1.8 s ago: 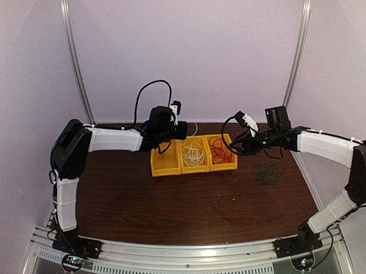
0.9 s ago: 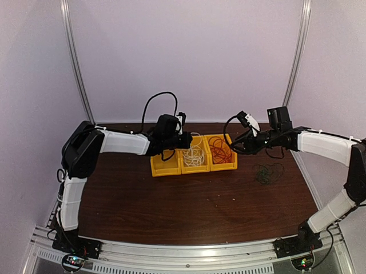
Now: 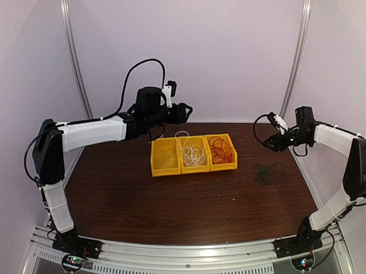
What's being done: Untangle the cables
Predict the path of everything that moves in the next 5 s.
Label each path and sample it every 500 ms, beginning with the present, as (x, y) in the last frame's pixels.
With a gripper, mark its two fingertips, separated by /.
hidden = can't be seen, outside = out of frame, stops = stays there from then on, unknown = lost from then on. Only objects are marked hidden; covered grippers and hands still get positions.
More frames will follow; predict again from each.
dark green cable: (266, 174) (266, 174) (266, 174) (266, 170) (261, 157) (247, 152) (239, 161) (229, 163) (218, 152) (200, 138) (162, 132)
thin black cable: (268, 173) (268, 173) (268, 173) (267, 171) (262, 160) (249, 157) (240, 165) (230, 166) (218, 156) (204, 144) (162, 139)
robot's left gripper: (180, 110)/(192, 111) (171, 141)/(180, 143) (179, 153)/(189, 156) (182, 154)/(191, 157) (205, 155)/(214, 160) (220, 144)/(228, 152) (231, 132)/(236, 138) (237, 137)/(237, 137) (218, 113)/(218, 113) (153, 78)/(153, 78) (138, 84)/(138, 84)
robot's right gripper: (263, 144)/(268, 140) (271, 161)/(277, 157) (269, 172)/(274, 168) (268, 171)/(268, 171) (272, 126)/(272, 126) (254, 128)/(254, 128) (244, 138)/(244, 138) (242, 148)/(242, 141) (224, 158)/(223, 156) (235, 161)/(235, 161) (251, 166)/(252, 164)

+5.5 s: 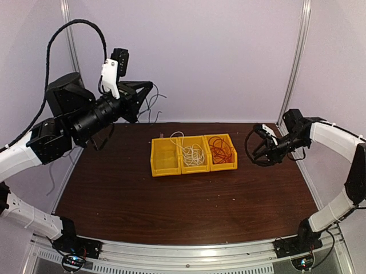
dark green cable: (117, 128) (192, 155) (185, 160) (179, 162) (183, 157) (186, 146) (186, 145) (193, 139) (249, 99) (259, 112) (257, 134)
thin black cable: (109, 136) (199, 164) (186, 171) (178, 173) (183, 172) (185, 164) (183, 166) (181, 167) (154, 182) (134, 148) (141, 124)
robot's left gripper: (151, 84)/(151, 84) (166, 100)/(166, 100) (179, 113)/(179, 113) (181, 113)/(181, 113) (164, 133)/(176, 143) (169, 150)/(180, 162) (175, 136)/(183, 144) (176, 139)/(176, 139) (128, 164)/(128, 164) (117, 119)/(117, 119) (142, 85)/(142, 85)
robot's right gripper: (252, 162)/(252, 154) (217, 130)/(216, 118) (196, 136)/(194, 124) (182, 134)/(181, 131) (186, 124)/(186, 124) (189, 113)/(189, 113) (189, 113)/(189, 113) (196, 107)/(196, 107) (262, 59)/(262, 59) (270, 65)/(270, 65) (270, 111)/(270, 111)

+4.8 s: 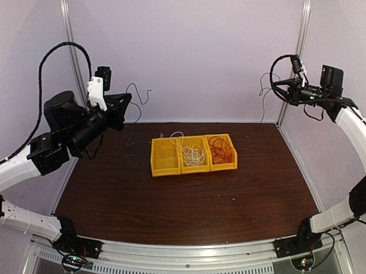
dark green cable: (256, 128) (257, 140) (258, 152) (259, 152) (259, 153) (259, 153) (259, 153) (250, 131) (241, 109) (236, 101) (233, 102)
thin black cable: (135, 123) (147, 126) (160, 128) (165, 144) (166, 155) (166, 160) stops
robot's left gripper: (130, 96)/(130, 96) (149, 83)/(149, 83) (153, 93)/(153, 93) (160, 112)/(160, 112) (163, 137)/(163, 137) (165, 149)/(165, 149) (159, 141)/(168, 140) (161, 122)/(173, 124) (209, 136)/(218, 147) (237, 132)/(245, 141) (236, 147)/(236, 147)
robot's right gripper: (272, 85)/(272, 85) (268, 131)/(268, 131) (268, 132)/(268, 132) (268, 134)/(268, 134) (266, 135)/(266, 135) (266, 136)/(266, 136) (266, 137)/(266, 137) (267, 102)/(267, 102) (246, 77)/(246, 77) (244, 66)/(244, 66) (244, 67)/(244, 67)

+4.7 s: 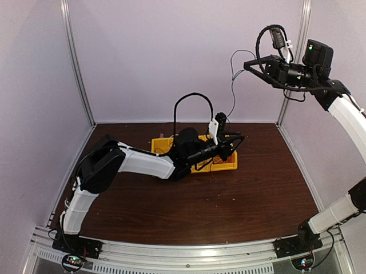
dark green cable: (232, 100) (234, 104) (228, 108) (211, 118) (181, 135) (168, 148) (164, 149) (165, 151) (165, 155) (167, 155) (168, 154)
robot's left gripper: (240, 135)/(243, 138) (230, 148)/(233, 151) (232, 131)/(235, 133) (222, 136)/(222, 136) (178, 99)/(178, 99) (172, 115)/(172, 115) (165, 105)/(165, 105) (166, 107)/(166, 107) (163, 129)/(163, 129) (163, 137)/(163, 137) (162, 137)/(162, 137)
robot's right gripper: (244, 66)/(244, 66) (243, 70)/(243, 70) (242, 70)/(242, 70) (236, 91)/(236, 91) (200, 124)/(200, 124) (177, 135)/(177, 135) (171, 144)/(171, 144) (170, 139)/(170, 139) (171, 150)/(171, 150) (173, 150)/(177, 147) (177, 138)/(181, 135)

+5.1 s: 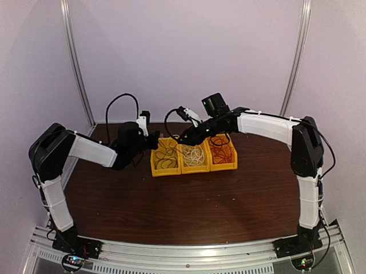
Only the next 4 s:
robot's left gripper: (159, 132)/(159, 132) (148, 123)/(148, 123) (142, 121)/(142, 121) (157, 115)/(157, 115) (162, 127)/(162, 127) (165, 142)/(167, 142) (160, 136)/(169, 136) (149, 126)/(160, 127) (99, 108)/(122, 108)
robot's right gripper: (179, 142)/(182, 138) (203, 137)/(207, 133) (242, 135)/(246, 132) (247, 147)/(251, 143) (249, 147)/(253, 144) (249, 148)/(252, 145) (249, 148)/(253, 145) (249, 148)/(253, 145) (277, 101)/(296, 98)

